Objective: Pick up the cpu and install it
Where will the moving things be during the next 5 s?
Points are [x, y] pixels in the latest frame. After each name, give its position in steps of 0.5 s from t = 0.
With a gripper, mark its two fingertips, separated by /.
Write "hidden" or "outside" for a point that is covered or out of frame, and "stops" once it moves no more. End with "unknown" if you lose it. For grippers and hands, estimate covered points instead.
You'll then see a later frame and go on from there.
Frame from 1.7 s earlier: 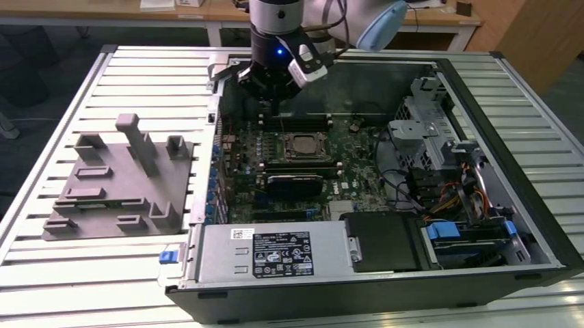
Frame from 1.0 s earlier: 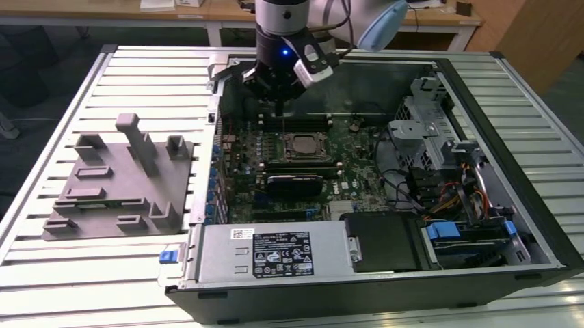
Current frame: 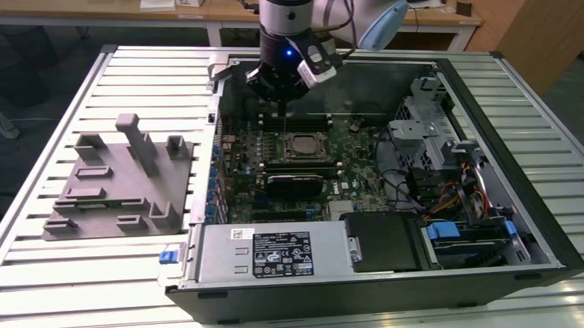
metal CPU socket lever: [285, 122] [286, 122] [290, 123] [299, 126] stops

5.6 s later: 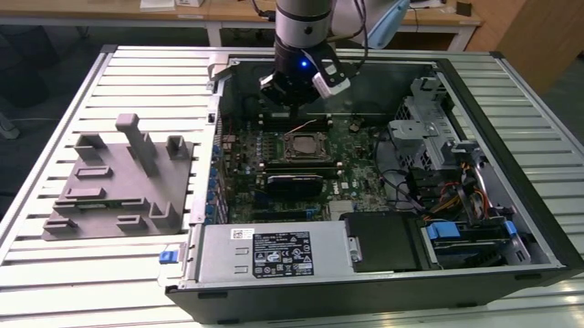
gripper: [292, 120]/[292, 120] [292, 120]/[292, 120] [292, 122]/[292, 122] [293, 123]/[293, 123] [297, 124]/[296, 124] [297, 124]/[297, 124] [299, 124]/[299, 124] stops

